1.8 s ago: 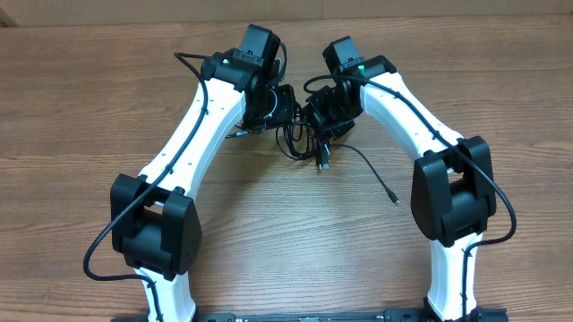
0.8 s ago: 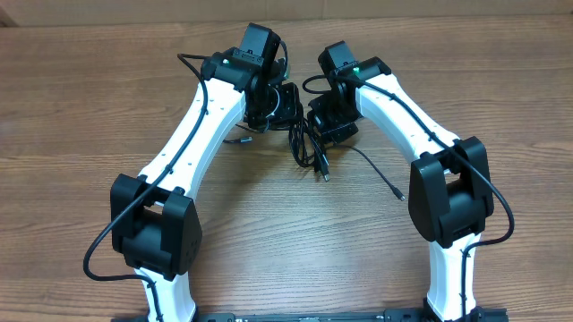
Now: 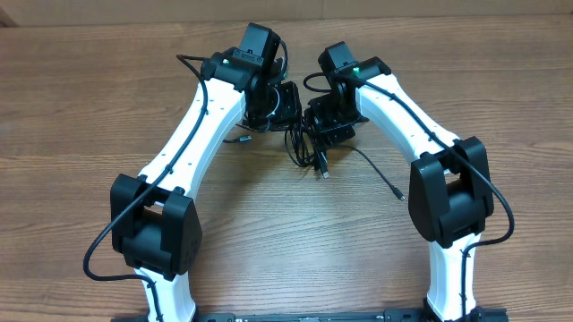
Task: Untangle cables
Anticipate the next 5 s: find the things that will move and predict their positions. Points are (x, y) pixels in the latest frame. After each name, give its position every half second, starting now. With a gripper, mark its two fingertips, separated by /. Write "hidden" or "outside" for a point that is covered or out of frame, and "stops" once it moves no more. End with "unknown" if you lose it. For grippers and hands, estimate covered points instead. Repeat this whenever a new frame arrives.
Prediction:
robot's left gripper: (296, 119)/(296, 119) (302, 118)/(302, 118) (283, 126)/(283, 126) (273, 125)/(273, 125) (279, 123)/(280, 123) (285, 125)/(285, 125) (285, 125)/(285, 125) (287, 126)/(287, 125) (291, 126)/(291, 126) (292, 126)/(293, 126) (270, 125)/(270, 125)
robot's right gripper: (308, 131)/(316, 145) (313, 135)/(314, 138) (343, 141)/(343, 141) (410, 149)/(411, 149) (350, 130)/(364, 148) (314, 131)/(326, 151) (312, 135)/(321, 151) (317, 135)/(322, 146) (316, 135)/(321, 146) (318, 140)/(318, 140) (338, 144)/(338, 144)

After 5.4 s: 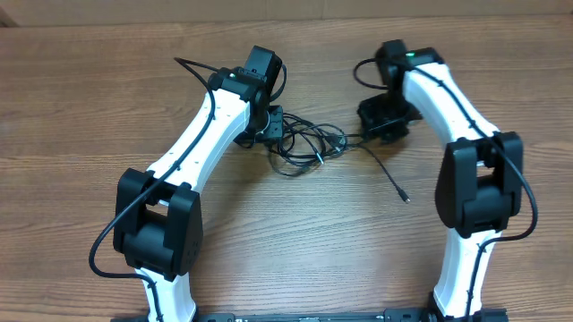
tangled black cables: (309, 147) (306, 149) (306, 149) (310, 153) (315, 159) (316, 160) (320, 158) stops
robot's left gripper: (264, 136)/(264, 136) (261, 133)/(261, 133) (260, 133)/(260, 132) (271, 136)/(271, 136) (284, 138)/(284, 139) stops
robot's right gripper: (368, 141)/(368, 141) (421, 146)/(421, 146) (395, 161)/(399, 166) (360, 107)/(375, 114) (315, 135)/(329, 135) (312, 157)/(316, 156) (340, 134)/(340, 134) (398, 139)/(398, 139) (382, 143)/(395, 152) (327, 153)/(338, 151) (321, 157)/(330, 153)

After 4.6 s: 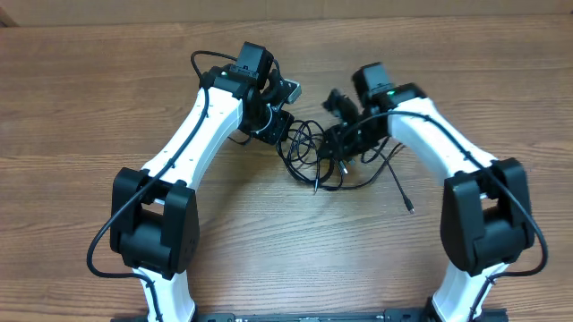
tangled black cables: (321, 160) (321, 160) (321, 158) (321, 154) (321, 150) stops
robot's left gripper: (285, 136)/(285, 136) (285, 136)/(285, 136) (282, 135)/(282, 135) (272, 133)/(273, 133) (272, 132)/(272, 132) (265, 132)/(279, 133) (252, 144)/(254, 144) (238, 145)/(246, 144) (251, 148)/(261, 145) (261, 155)/(265, 154) (252, 141)/(252, 141)
robot's right gripper: (322, 155)/(333, 151) (322, 160)/(330, 157) (321, 162)/(321, 162) (357, 139)/(357, 139) (377, 146)/(379, 148) (376, 154)/(379, 157) (341, 148)/(345, 150) (333, 147)/(339, 150) stops

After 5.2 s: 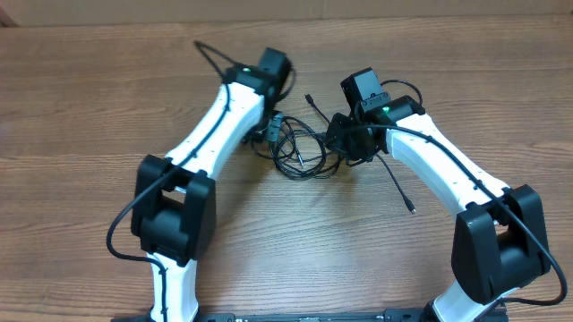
tangled black cables: (316, 149) (327, 149) (334, 150) (334, 150) (334, 152) (340, 164) (339, 167) (330, 162) (325, 163) (323, 165) (318, 167)
robot's left gripper: (252, 134)/(253, 134) (293, 113)/(293, 113) (319, 114)/(319, 114) (315, 118)/(315, 118) (312, 116)/(312, 116) (311, 112)/(311, 112) (261, 99)/(262, 99) (253, 129)/(253, 129) (254, 155)/(254, 155) (248, 182)/(248, 182) (217, 196)/(236, 194)
robot's right gripper: (328, 146)/(335, 149) (327, 107)/(341, 122) (329, 101)/(342, 124) (328, 110)/(343, 134) (324, 113)/(334, 130) (330, 138)/(330, 138) (341, 146)/(341, 146) (331, 122)/(346, 140) (336, 128)/(355, 146) (340, 136)/(354, 146) (345, 143)/(351, 146)

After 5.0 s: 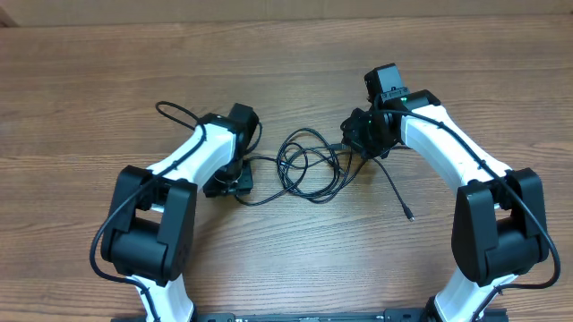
tangled black cables: (318, 167) (316, 167) (316, 167) (316, 167) (316, 167) (315, 167) (314, 166) (311, 162) (308, 157) (300, 157) (293, 156)
robot's left gripper: (216, 196)/(235, 193) (222, 148)/(236, 146) (269, 148)/(277, 149) (272, 162)/(278, 163) (275, 159)/(280, 159) (273, 159)/(279, 158) (270, 159)/(277, 159) (274, 159)/(274, 159) (256, 105)/(256, 105) (187, 56)/(190, 55) (133, 55)/(161, 44)
robot's right gripper: (345, 143)/(351, 146) (345, 144)/(352, 147) (345, 144)/(352, 148) (346, 149)/(354, 153) (335, 168)/(346, 172) (325, 180)/(337, 183) (327, 182)/(335, 184) stops

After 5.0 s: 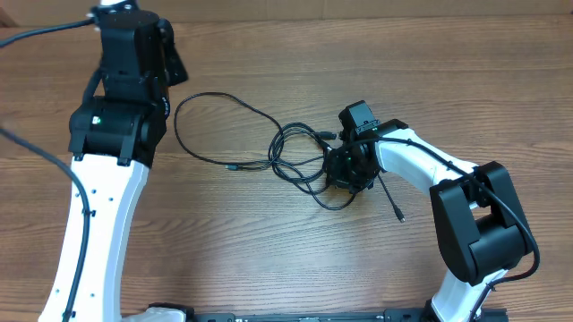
tangled black cables: (293, 156) (293, 156) (293, 156) (293, 156) (292, 155) (290, 149) (289, 139) (288, 139) (286, 143) (283, 148) (281, 148)
robot's left gripper: (133, 55)/(161, 44) (244, 108)/(253, 105) (275, 131)/(289, 126) (274, 126)/(284, 122) (273, 128)/(274, 128) (262, 98)/(262, 98) (238, 39)/(239, 39) (184, 82)/(184, 82) (165, 130)/(192, 119) (185, 132)/(224, 117) (148, 137)/(185, 113)
robot's right gripper: (331, 184)/(336, 185) (329, 182)/(339, 185) (329, 183)/(339, 185) (329, 183)/(339, 185) (329, 182)/(339, 185) (330, 183)/(339, 185) (330, 183)/(339, 185) (329, 182)/(340, 185) (328, 181)/(340, 184) (318, 141)/(328, 142) (276, 140)/(279, 139)

